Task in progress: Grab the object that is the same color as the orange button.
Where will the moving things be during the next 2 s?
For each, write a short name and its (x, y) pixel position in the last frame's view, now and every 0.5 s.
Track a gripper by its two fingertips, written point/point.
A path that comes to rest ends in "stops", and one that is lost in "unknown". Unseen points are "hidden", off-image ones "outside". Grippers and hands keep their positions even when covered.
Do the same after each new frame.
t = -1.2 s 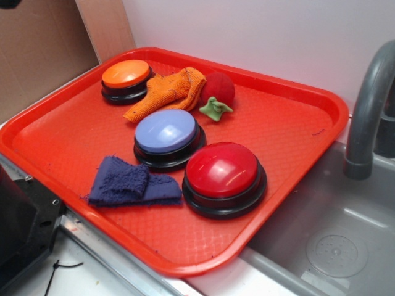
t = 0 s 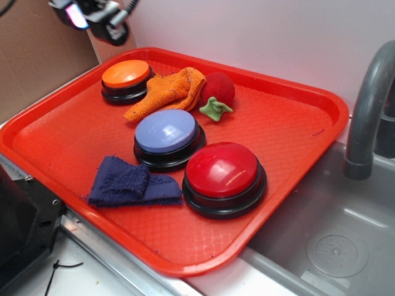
orange cloth: (168, 93) (168, 93) (168, 94) (168, 93) (154, 84)
robot's right gripper: (88, 32)/(119, 43) (147, 64)/(177, 77) (158, 88)/(188, 103) (167, 96)/(186, 106) (156, 89)/(166, 93)

